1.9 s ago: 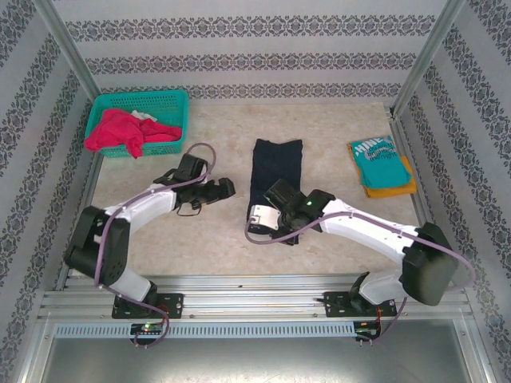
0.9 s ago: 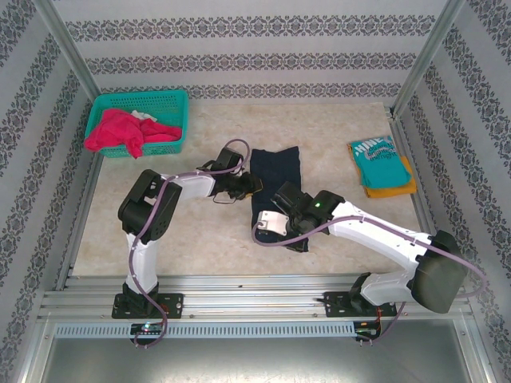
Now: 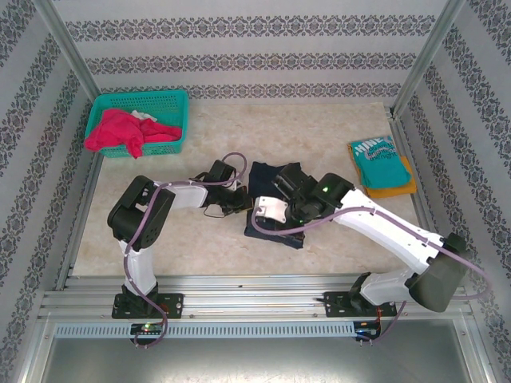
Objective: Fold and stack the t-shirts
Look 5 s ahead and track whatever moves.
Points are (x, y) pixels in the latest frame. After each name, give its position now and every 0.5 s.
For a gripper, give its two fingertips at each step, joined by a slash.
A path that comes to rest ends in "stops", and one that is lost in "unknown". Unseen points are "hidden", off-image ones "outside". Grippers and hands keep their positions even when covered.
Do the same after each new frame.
navy t-shirt: (275, 204) (275, 199) (274, 193) (274, 188) (274, 186) (273, 186) (271, 187) (271, 187) (271, 187) (270, 187) (274, 185)
robot's left gripper: (252, 208)/(252, 208) (252, 209)/(252, 209) (252, 209)/(252, 209) (252, 208)/(252, 208) (252, 208)/(252, 208) (250, 209)/(250, 208) (234, 213)/(240, 210) (235, 180)/(253, 175) (241, 194)/(247, 193) stops
robot's right gripper: (278, 230)/(278, 229) (279, 193)/(279, 193) (277, 165)/(277, 165) (276, 159)/(276, 159) (277, 160)/(277, 159) (270, 163)/(276, 151) (276, 160)/(299, 149) (288, 174)/(303, 180) (292, 171)/(304, 178) (284, 175)/(300, 185) (272, 180)/(284, 187)

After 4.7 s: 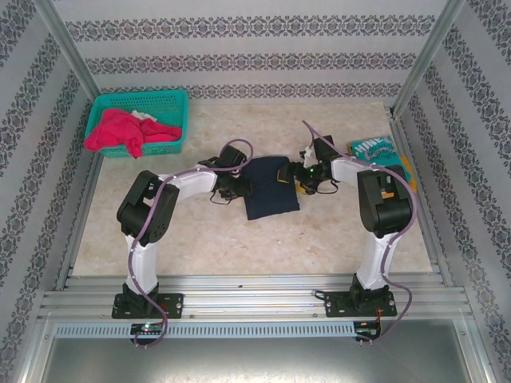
navy t-shirt: (269, 188) (277, 184) (284, 180) (299, 174) (339, 160) (378, 146) (381, 147) (384, 153) (375, 144) (378, 150) (382, 156)
robot's left gripper: (243, 195)/(248, 193) (244, 195)/(248, 193) (242, 195)/(251, 192) (233, 191)/(257, 192) (273, 188)/(289, 207) (281, 190)/(296, 210) (283, 191)/(297, 211) stops
robot's right gripper: (278, 179)/(293, 188) (267, 179)/(278, 186) (268, 184)/(270, 185) (303, 173)/(306, 172) (342, 165)/(345, 164) (378, 144)/(381, 144) (382, 144)/(385, 144) (384, 151)/(387, 151) (376, 142)/(379, 142) (377, 153)/(380, 152) (382, 155)/(389, 154)

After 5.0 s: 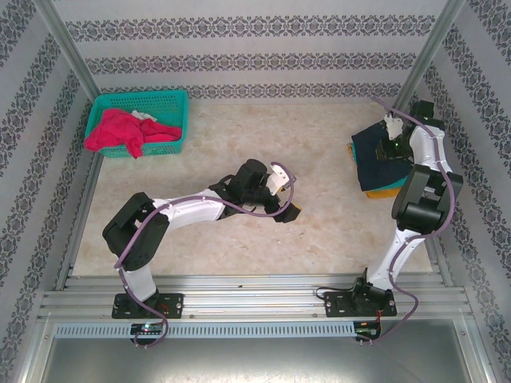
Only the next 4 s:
robot's left gripper: (286, 189)/(300, 210) (287, 188)/(301, 208) (289, 187)/(303, 206) (271, 181)/(288, 199) (188, 166)/(216, 176) (154, 188)/(182, 192) (151, 183)/(178, 183) (153, 178)/(179, 179) unknown
robot's right gripper: (382, 155)/(389, 154) (384, 153)/(412, 150) (375, 147)/(402, 153) (368, 153)/(391, 165) (335, 167)/(361, 170) (330, 174)/(357, 176) stops

